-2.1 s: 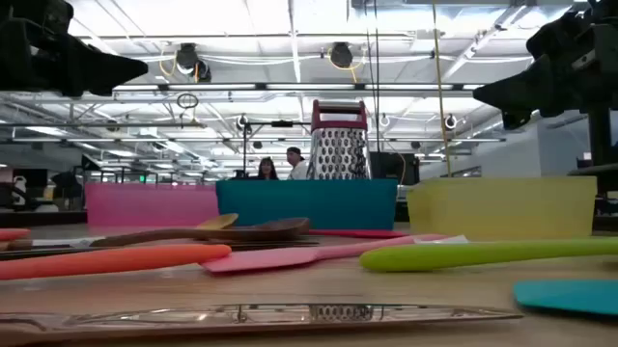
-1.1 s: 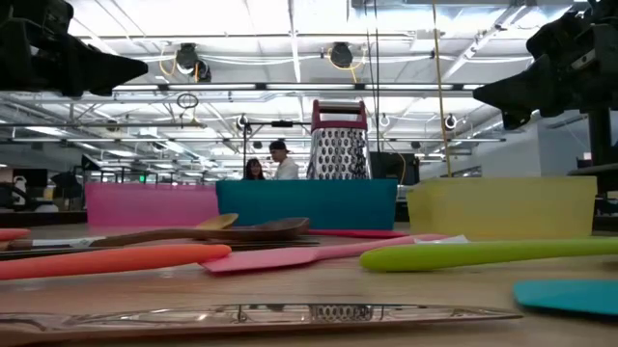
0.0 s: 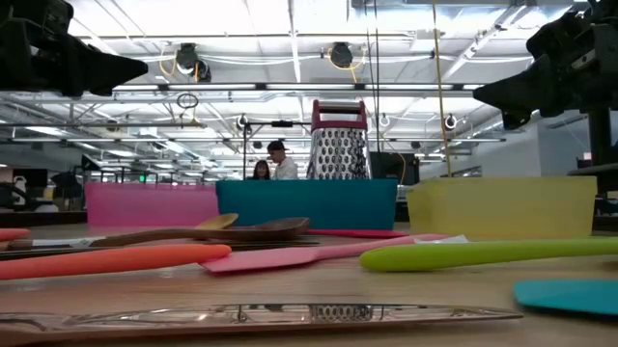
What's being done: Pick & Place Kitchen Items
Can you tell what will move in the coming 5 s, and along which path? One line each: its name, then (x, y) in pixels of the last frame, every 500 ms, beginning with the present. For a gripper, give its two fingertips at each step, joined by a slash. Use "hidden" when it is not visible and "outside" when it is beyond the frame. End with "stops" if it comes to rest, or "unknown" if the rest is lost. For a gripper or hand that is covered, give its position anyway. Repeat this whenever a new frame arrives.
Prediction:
robot's right gripper: (476, 114)/(475, 114) (476, 114)/(475, 114) (476, 114)/(475, 114) (476, 114)/(475, 114) (476, 114)/(475, 114) (476, 114)/(475, 114) (476, 114)/(475, 114) (476, 114)/(475, 114) (476, 113)/(476, 113) (473, 77)/(473, 77) (484, 60)/(479, 63)

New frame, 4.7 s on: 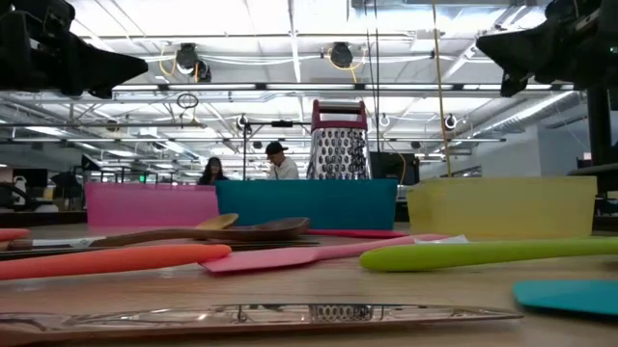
robot's left gripper: (147, 66)/(144, 64) (147, 62)/(144, 59) (148, 58)/(145, 54) (175, 54)/(170, 45) (214, 48)/(212, 36) (176, 110)/(179, 96) (48, 187)/(61, 178) outside/(15, 222) outside outside outside
robot's right gripper: (478, 61)/(478, 61) (484, 60)/(476, 66) (480, 67)/(472, 71) (469, 51)/(461, 55) (465, 55)/(457, 60) (465, 56)/(457, 61) (465, 60)/(456, 65) (463, 73)/(455, 77) stops

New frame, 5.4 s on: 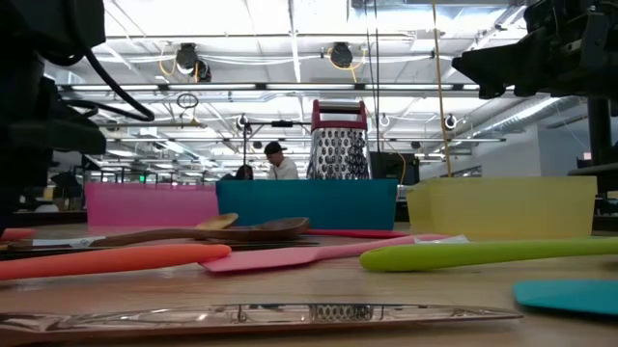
orange silicone spatula: (12, 234) (19, 234) (40, 234) (65, 230) (90, 225) (106, 226) (121, 229) (129, 231) stops
robot's left gripper: outside (20, 242)/(30, 242) (81, 233)/(90, 233) (124, 226)/(131, 226) (152, 218)/(158, 217) (200, 194)/(205, 192) (217, 182)/(221, 181) (187, 200)/(191, 201) (182, 224)/(190, 230) (180, 247)/(190, 255) (182, 257)/(186, 258)
robot's right gripper: (463, 77)/(455, 81) (463, 77)/(454, 81) (442, 76)/(434, 85) (357, 73)/(352, 82) (291, 113)/(292, 123) (265, 149)/(269, 163) (265, 125)/(269, 138) (272, 87)/(274, 101) stops

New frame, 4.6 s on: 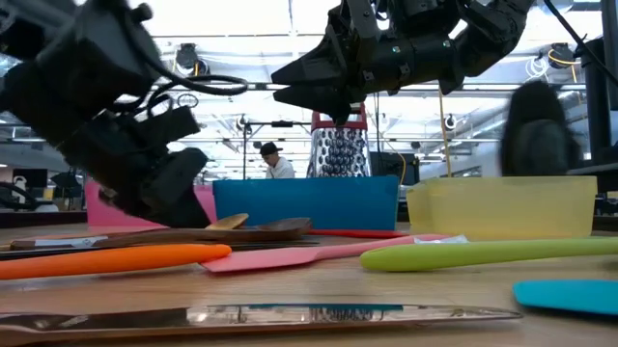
orange silicone spatula: (127, 231) (126, 231) (123, 209) (146, 220) (164, 228) (164, 228) (162, 229) (164, 211) (181, 163) (200, 131) (205, 125)
dark wooden spoon: (171, 234) (171, 234) (171, 234) (174, 234) (176, 234) (176, 234) (184, 234) stops
robot's left gripper: (178, 255)/(189, 260) (186, 254)/(189, 255) (203, 206)/(206, 206) (225, 156)/(225, 156) (210, 198)/(213, 196) (200, 235)/(207, 236) (202, 241)/(203, 241) (214, 209)/(216, 209) (233, 158)/(234, 157) (257, 118)/(258, 114) (261, 119)/(262, 115)
robot's right gripper: (272, 86)/(274, 102) (272, 85)/(274, 100) (272, 87)/(274, 102) (272, 87)/(274, 102) (278, 93)/(275, 106) (277, 92)/(275, 104) (277, 90)/(274, 103) (277, 91)/(274, 103) (279, 99)/(274, 104) (282, 117)/(276, 109) (282, 117)/(276, 108)

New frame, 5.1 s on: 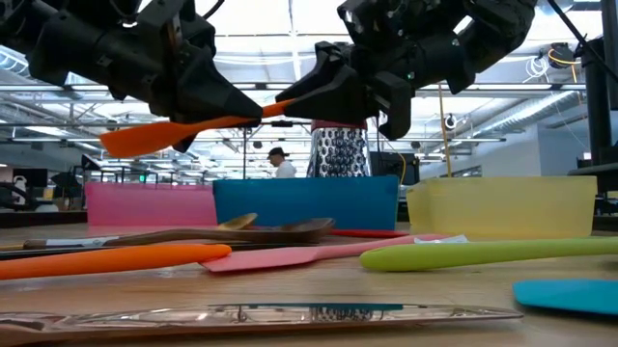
orange silicone spatula: (205, 125) (201, 120) (200, 135) (233, 117) (259, 140) (285, 174) (297, 187) hidden hidden hidden hidden
robot's left gripper: (261, 119)/(261, 114) (261, 117)/(261, 110) (262, 120)/(262, 106) (262, 73)/(262, 56) (245, 55)/(244, 39) (245, 60)/(245, 46) (245, 62)/(245, 48) (244, 67)/(244, 54) (239, 81)/(239, 70) (223, 113)/(222, 102) (206, 100)/(203, 83)
robot's right gripper: (282, 117)/(277, 109) (283, 111)/(280, 109) (290, 120)/(287, 118) (308, 99)/(306, 99) (355, 78)/(355, 78) (339, 139)/(340, 138) (338, 173)/(339, 172) (336, 194)/(337, 191) (333, 177)/(335, 173) (320, 124)/(322, 124) (348, 96)/(335, 104)

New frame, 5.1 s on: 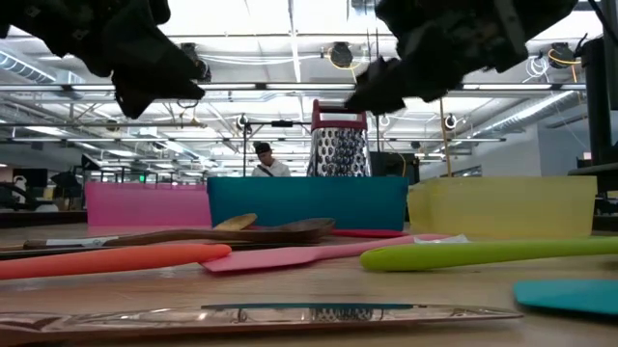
pink silicone spatula: (323, 253) (323, 253) (323, 252) (320, 251) (318, 250) (316, 248) (317, 247) (326, 245) (332, 243) (332, 237) (329, 227)
orange silicone utensil: (97, 261) (97, 261) (96, 260) (95, 257) (91, 257) (87, 256) stops
robot's left gripper: (205, 91)/(203, 73) (235, 76)/(232, 56) (285, 84)/(284, 67) (286, 92)/(286, 68) (284, 91)/(283, 64) (298, 166)/(293, 148) (309, 207)/(304, 195) (323, 215)/(313, 199) (317, 239)/(305, 219) (294, 254)/(286, 238) (290, 254)/(282, 246)
robot's right gripper: (364, 108)/(348, 117) (422, 197)/(400, 201) (439, 227)/(416, 228) (421, 261)/(399, 258) (429, 320)/(416, 315) (431, 310)/(425, 308) (427, 297)/(419, 294) (405, 269)/(398, 267) (397, 260)/(391, 258) (391, 255)/(385, 252) (381, 242)/(376, 238)

